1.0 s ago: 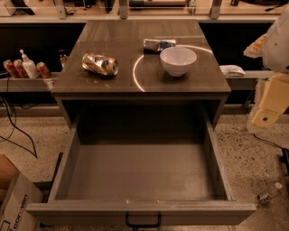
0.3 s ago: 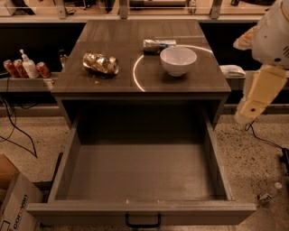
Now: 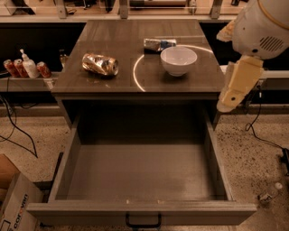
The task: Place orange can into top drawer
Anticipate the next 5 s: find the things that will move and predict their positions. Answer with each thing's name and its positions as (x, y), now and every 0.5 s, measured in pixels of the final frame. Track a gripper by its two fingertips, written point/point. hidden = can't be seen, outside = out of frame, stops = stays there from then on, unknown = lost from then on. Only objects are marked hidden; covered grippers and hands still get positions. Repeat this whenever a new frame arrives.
robot gripper: (223, 110)/(217, 37) (195, 99)/(189, 32) (170, 92)/(162, 30) (159, 87)/(151, 29) (146, 86)/(142, 30) (129, 83)/(128, 30) (116, 77)/(115, 28) (107, 77)/(106, 33) (101, 78)/(102, 38) (100, 80)/(103, 46) (100, 76)/(103, 54)

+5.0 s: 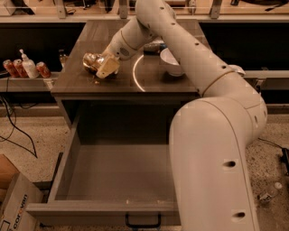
orange can: (101, 64) (99, 62) (98, 59) (101, 62) (104, 71) (111, 95) (116, 121) (117, 141) (115, 154) (116, 157) (118, 161)
robot gripper: (100, 76)/(103, 54) (100, 73)/(101, 52) (100, 70)/(100, 49) (104, 74)/(103, 51) (108, 84)/(107, 60) (114, 108)/(113, 83) (118, 134)/(117, 110) (118, 153)/(119, 131) (115, 166)/(119, 145) (116, 169)/(121, 149) (116, 172)/(123, 153)

